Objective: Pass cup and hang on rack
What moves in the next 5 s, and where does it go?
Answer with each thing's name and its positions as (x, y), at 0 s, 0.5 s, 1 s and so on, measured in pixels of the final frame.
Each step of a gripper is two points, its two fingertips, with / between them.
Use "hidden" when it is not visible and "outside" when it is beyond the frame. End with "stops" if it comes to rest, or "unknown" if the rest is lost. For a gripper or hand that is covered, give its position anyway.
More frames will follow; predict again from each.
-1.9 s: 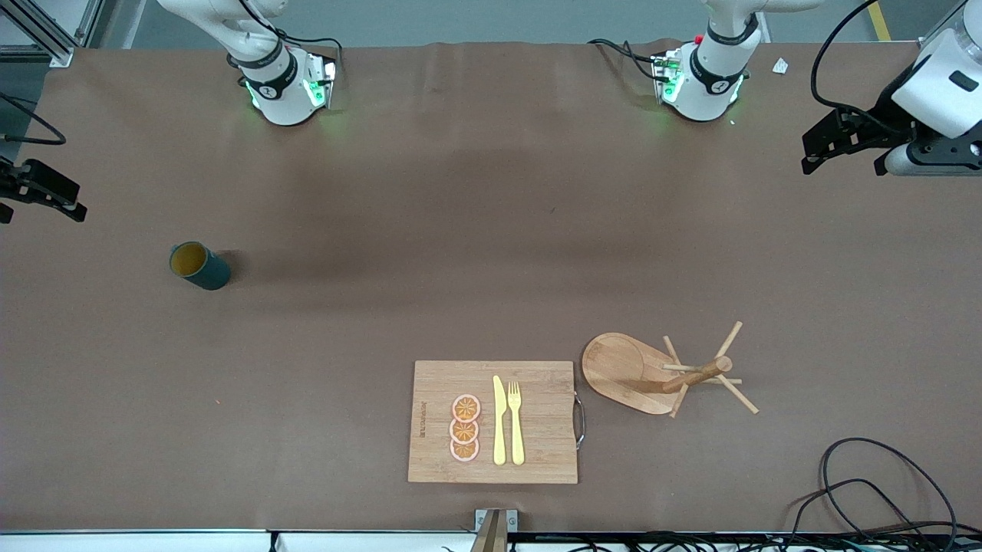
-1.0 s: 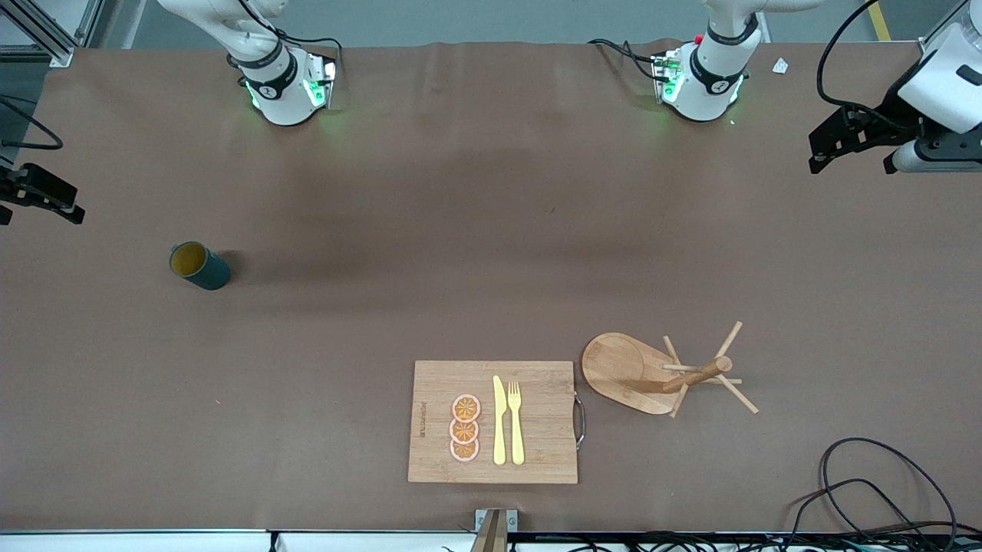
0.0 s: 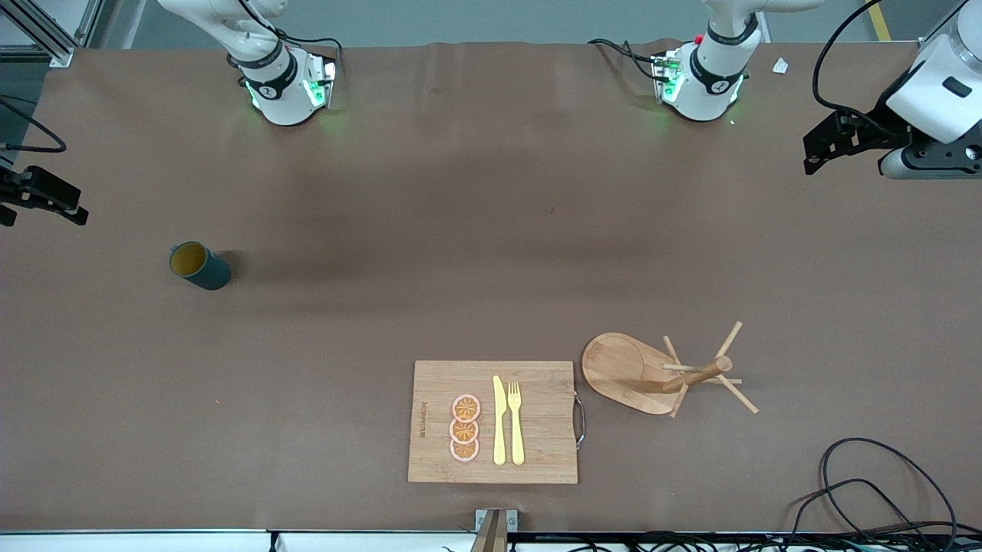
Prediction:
robot's left gripper: (809, 169)/(877, 170) (809, 170)/(877, 170) (806, 169)/(874, 170) (799, 168)/(867, 170) (795, 168)/(863, 170) (793, 168)/(861, 170) (783, 173)/(850, 176) (771, 177)/(837, 181) stops
robot's right gripper: (16, 220)/(83, 219) (41, 218)/(103, 217) (63, 224)/(122, 222) (81, 223)/(137, 222) (112, 228)/(163, 227) (143, 245)/(190, 245) (160, 258)/(205, 256) (166, 266)/(209, 265) (172, 269)/(213, 268) (180, 265)/(220, 264) (192, 265)/(222, 264)

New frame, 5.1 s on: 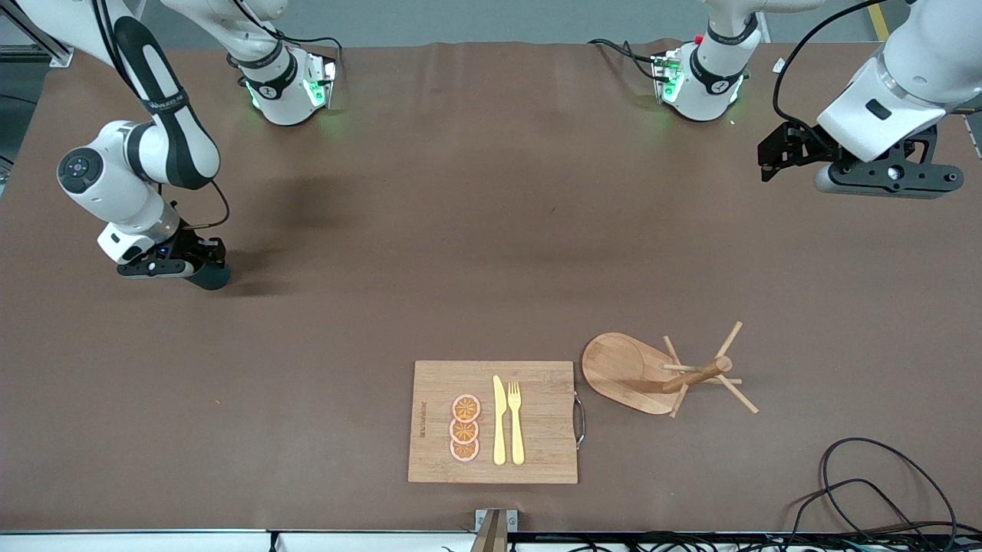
dark teal mug: (199, 265) (200, 265) (214, 263) (300, 239) (401, 216) (474, 209) (512, 210) (519, 219) stops
robot's left gripper: (766, 176)/(832, 181) (766, 177)/(832, 181) (765, 176)/(831, 181) (761, 178)/(827, 181) (758, 185)/(823, 188) (747, 189)/(811, 193) (705, 204)/(767, 207) (681, 214)/(741, 212) (679, 222)/(739, 219) (680, 223)/(740, 219) (686, 225)/(747, 221)
robot's right gripper: (196, 266)/(220, 264) (209, 266)/(210, 266) (215, 264)/(216, 264) (308, 239)/(309, 240) (414, 213)/(415, 214) (489, 215)/(490, 216) (526, 213)/(528, 214) (534, 224)/(535, 225) (537, 225)/(539, 226) (530, 216)/(553, 227) (519, 218)/(555, 237)

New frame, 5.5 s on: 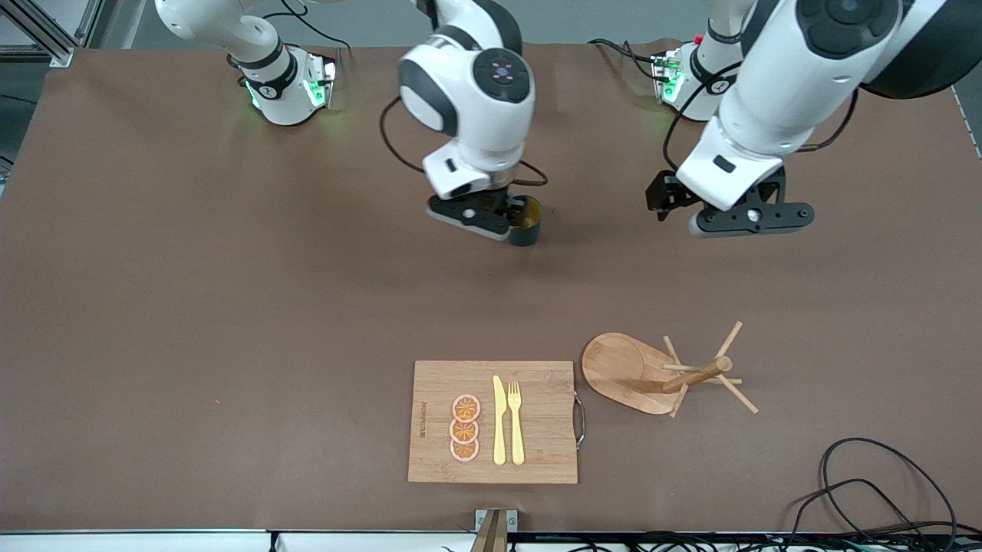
robot's left gripper: (661, 215)/(723, 212) (603, 201)/(663, 193) (537, 193)/(589, 174) (492, 190)/(531, 161) (481, 192)/(512, 163) (483, 188)/(513, 164) (489, 196)/(518, 177) (497, 205)/(519, 191) (497, 212)/(515, 201) (503, 212)/(510, 207) (485, 224)/(492, 218)
robot's right gripper: (454, 215)/(500, 231) (338, 228)/(391, 240) (194, 214)/(252, 221) (83, 203)/(145, 204) (68, 213)/(129, 212) (69, 215)/(131, 214) (71, 213)/(133, 211) (51, 205)/(116, 202) (9, 208)/(82, 205) (16, 211)/(85, 209) (25, 216)/(93, 214)

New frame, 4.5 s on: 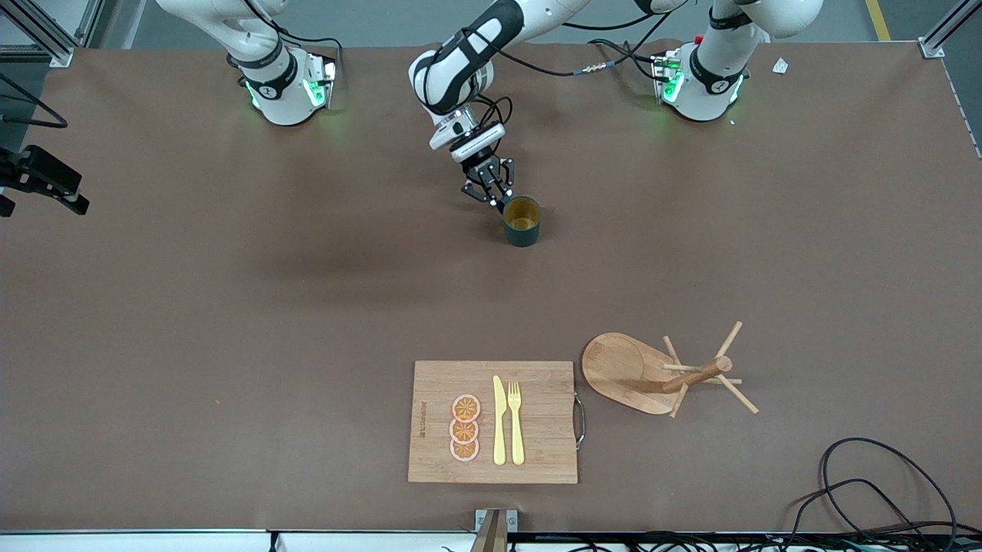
dark teal mug: (522, 219) (507, 232) (520, 233) (538, 246) (564, 276) (596, 307) (628, 338) (639, 352) (648, 366) (654, 368) (660, 366)
robot's left gripper: (503, 212)/(511, 207) (486, 222)/(493, 217) (485, 220)/(492, 213) (516, 231)/(521, 222) (572, 274)/(575, 262) (632, 315)/(633, 302) (647, 345)/(647, 331) (653, 364)/(651, 351) (667, 374)/(666, 361) (676, 381)/(674, 368) (681, 386)/(679, 373)
robot's right gripper: (14, 211)/(83, 209) (26, 216)/(94, 214) (29, 211)/(93, 217) (28, 210)/(91, 218) (39, 209)/(102, 216) (34, 208)/(98, 216) (30, 209)/(95, 215) (32, 212)/(99, 213) (35, 212)/(102, 213) (43, 213)/(111, 212) (44, 213)/(111, 212)

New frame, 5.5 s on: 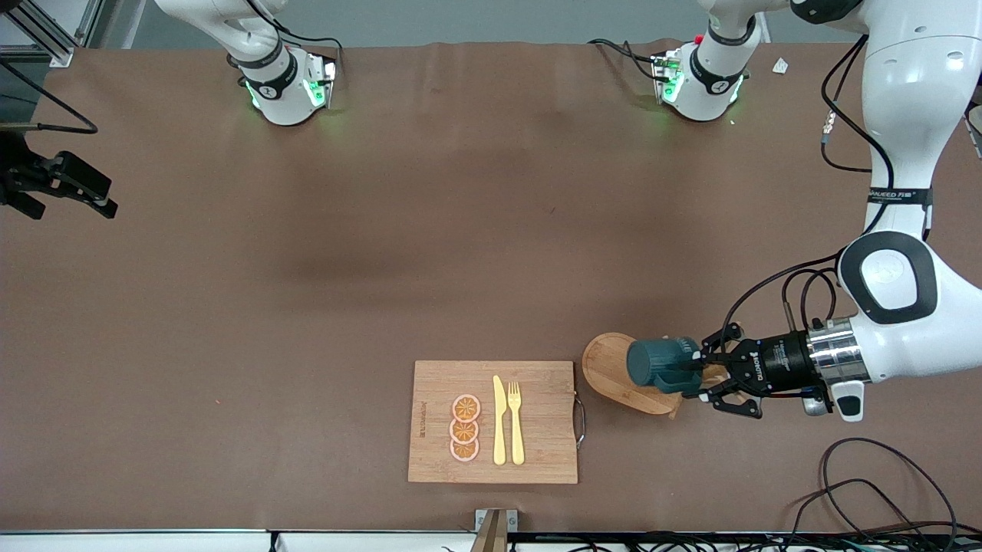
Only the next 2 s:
robot's left gripper: (684, 395)/(680, 371) (696, 399)/(691, 344) (676, 293)/(723, 265) (791, 208)/(860, 201) (836, 148)/(904, 149)

